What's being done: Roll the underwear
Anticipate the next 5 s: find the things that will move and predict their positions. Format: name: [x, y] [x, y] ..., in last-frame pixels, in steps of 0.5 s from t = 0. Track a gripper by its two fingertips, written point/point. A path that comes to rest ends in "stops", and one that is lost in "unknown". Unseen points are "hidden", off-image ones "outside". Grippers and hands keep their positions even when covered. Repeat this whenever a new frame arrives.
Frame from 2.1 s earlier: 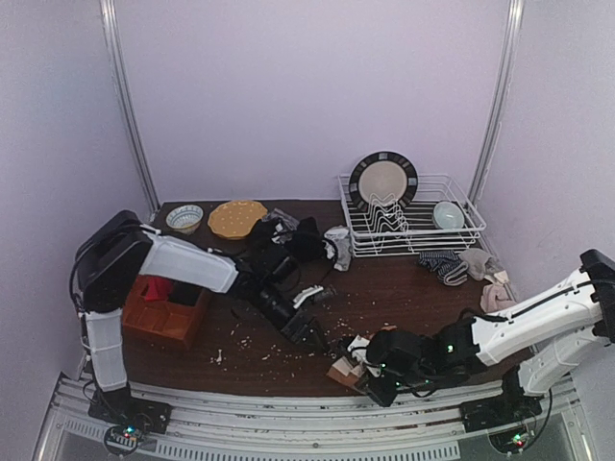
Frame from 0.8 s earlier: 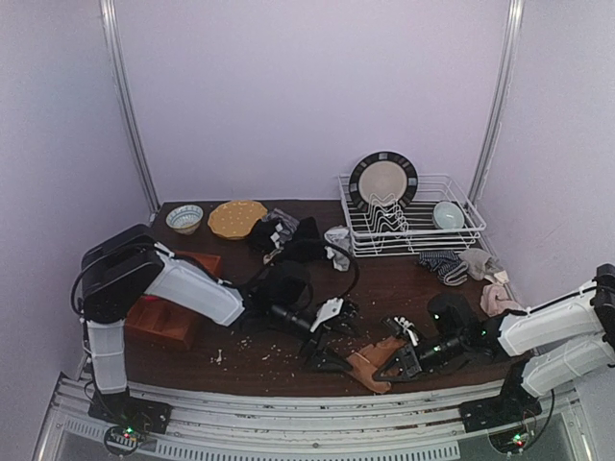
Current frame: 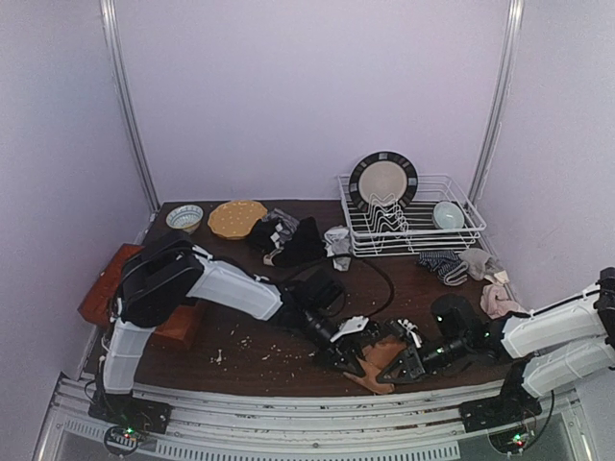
brown underwear: [377, 364] [373, 366] [372, 367] [372, 366] [371, 366] [365, 374] [362, 375] [361, 377] [364, 381] [368, 383] [365, 387]
left gripper: [362, 376]/[366, 363] [354, 379]/[360, 376] [354, 377]/[359, 373] [351, 374]/[358, 371] [350, 374]/[357, 370] [328, 350]/[334, 345] [325, 364]/[319, 334] [333, 381]/[336, 341] [348, 389]/[361, 362] [353, 387]/[362, 370] [348, 388]/[355, 380]
right gripper: [377, 381]/[380, 376] [379, 375]/[382, 367] [370, 391]/[375, 384] [363, 396]/[368, 391] [360, 400]/[365, 395] [364, 386]/[369, 381] [359, 381]/[362, 376] [358, 381]/[361, 376] [363, 384]/[365, 380] [365, 386]/[368, 381] [370, 388]/[374, 382]

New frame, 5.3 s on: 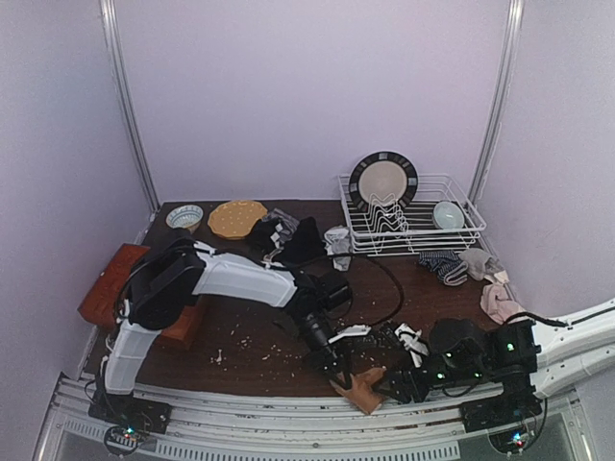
brown underwear: [363, 389] [364, 391] [363, 392] [352, 380] [343, 370] [343, 370] [341, 368] [337, 365] [338, 364] [338, 364] [329, 359]
left gripper: [345, 388]/[351, 385] [356, 386]/[362, 382] [355, 388]/[360, 384] [340, 366]/[336, 349] [324, 343]/[312, 318] [313, 332]/[303, 319] [334, 363]/[336, 354] [342, 368]/[344, 360] [341, 364]/[344, 357] [340, 364]/[343, 359] [330, 362]/[333, 356]
right gripper: [373, 389]/[378, 382] [370, 397]/[376, 391] [372, 403]/[378, 397] [358, 391]/[363, 386] [347, 380]/[350, 376] [347, 380]/[350, 375] [344, 378]/[346, 373] [336, 374]/[339, 369] [338, 373]/[341, 368] [337, 373]/[340, 368] [343, 369]/[347, 363]

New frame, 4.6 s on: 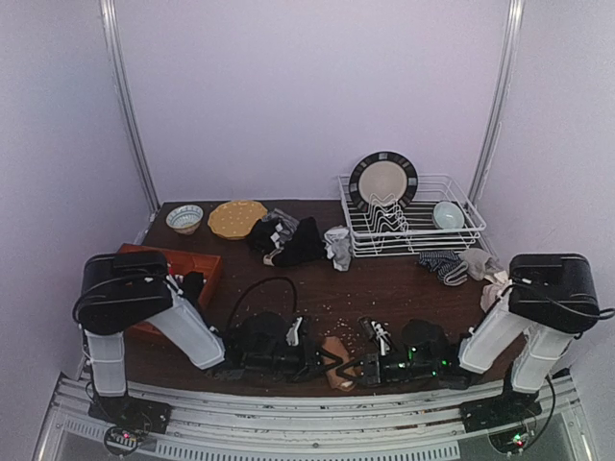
brown underwear: [337, 364] [325, 356] [314, 361] [309, 360] [297, 364] [294, 367] [299, 370] [244, 317] [204, 308] [174, 306] [175, 319]
left gripper: [339, 365]/[342, 359] [326, 360]/[330, 354] [314, 365]/[319, 359] [309, 364]/[315, 359] [302, 369]/[308, 364] [300, 373]/[306, 368] [303, 373]/[310, 367] [250, 320]/[256, 315] [208, 309]/[215, 305] [178, 306]/[185, 302] [179, 320]/[187, 316]
right gripper: [336, 374]/[339, 369] [346, 367]/[350, 360] [333, 367]/[338, 359] [320, 368]/[325, 360] [311, 371]/[315, 362] [308, 368]/[312, 359] [307, 367]/[312, 359] [322, 343]/[326, 336] [330, 345]/[334, 339] [335, 349]/[339, 343] [333, 349]/[337, 343]

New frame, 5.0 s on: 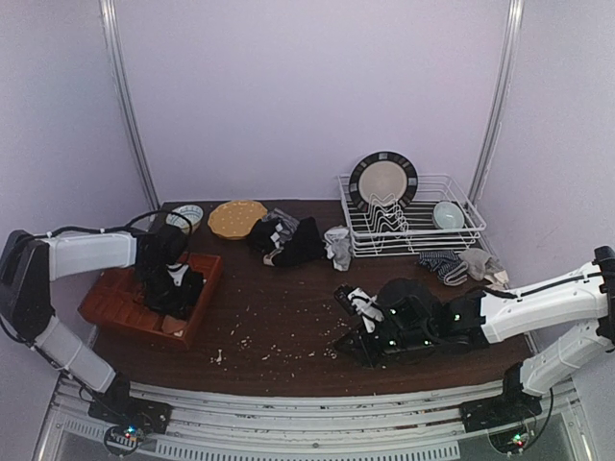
left gripper: [179, 320]/[186, 316] [183, 324]/[190, 321] [185, 323]/[193, 320] [183, 319]/[191, 316] [180, 315]/[187, 311] [178, 313]/[185, 309] [182, 321]/[189, 318] [182, 322]/[189, 319] [198, 304]/[204, 289] [262, 286]/[270, 274] [303, 268]/[308, 251]
right gripper: [333, 349]/[337, 343] [333, 349]/[337, 343] [336, 347]/[340, 341] [338, 347]/[342, 341] [337, 346]/[340, 340] [336, 346]/[340, 340] [337, 348]/[341, 342] [336, 345]/[340, 339] [339, 330]/[343, 323] [360, 293]/[355, 279] [378, 285]/[373, 270]

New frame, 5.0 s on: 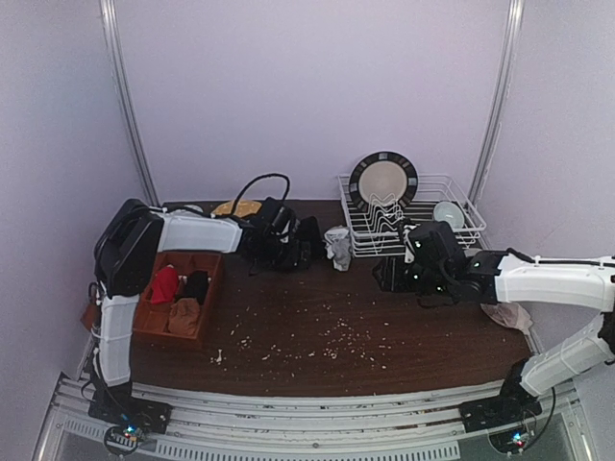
grey underwear with white trim: [337, 247] [339, 248] [328, 250] [320, 276] [330, 350] [328, 352] [328, 352] [328, 350] [339, 355] [351, 359] [356, 357]
black underwear: [301, 245] [302, 245] [295, 258] [288, 271] [292, 273] [292, 274] [286, 274] [280, 277] stops
left gripper: [305, 267]/[309, 250] [336, 251]/[339, 237] [334, 240]/[337, 230] [328, 259]/[332, 252] [310, 344]/[318, 330] [287, 312]/[294, 299] [276, 291]/[281, 283] [278, 314]/[288, 296] [324, 353]/[335, 337] [369, 376]/[379, 367] [374, 361]/[380, 355]
right gripper: [379, 285]/[374, 270] [393, 288]/[387, 272] [402, 288]/[396, 272] [408, 289]/[401, 274] [387, 319]/[380, 306] [363, 360]/[356, 350] [364, 384]/[358, 375] [361, 389]/[356, 380] [381, 388]/[376, 377] [403, 387]/[397, 372] [406, 381]/[400, 364]

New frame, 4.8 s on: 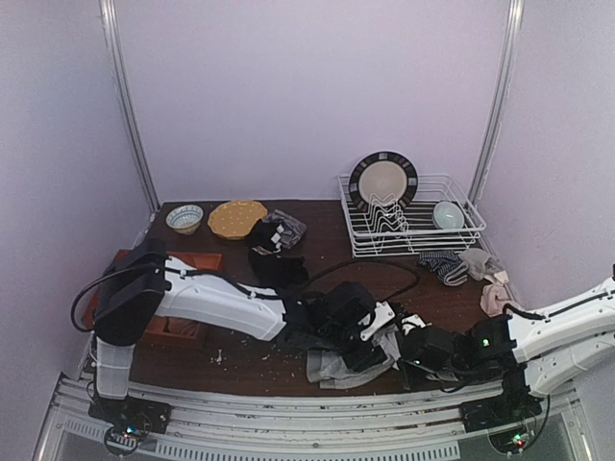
grey underwear with white trim: [355, 357] [360, 356] [354, 340] [342, 320] [351, 335] [353, 333] [355, 338] [359, 351] stops
left gripper: [379, 363]/[385, 357] [362, 357]/[368, 351] [316, 322]/[320, 317] [261, 282]/[265, 277] [273, 312]/[278, 305] [284, 323]/[295, 305] [295, 365]/[306, 351] [287, 387]/[294, 375] [246, 372]/[254, 346] [234, 378]/[243, 353] [244, 382]/[253, 359]
right gripper: [405, 384]/[399, 367] [408, 373]/[402, 358] [419, 348]/[415, 337] [431, 318]/[430, 310] [426, 317]/[423, 307] [418, 337]/[413, 319] [413, 364]/[407, 348] [394, 370]/[388, 356] [316, 362]/[310, 341] [276, 367]/[269, 348] [280, 352]/[275, 339]

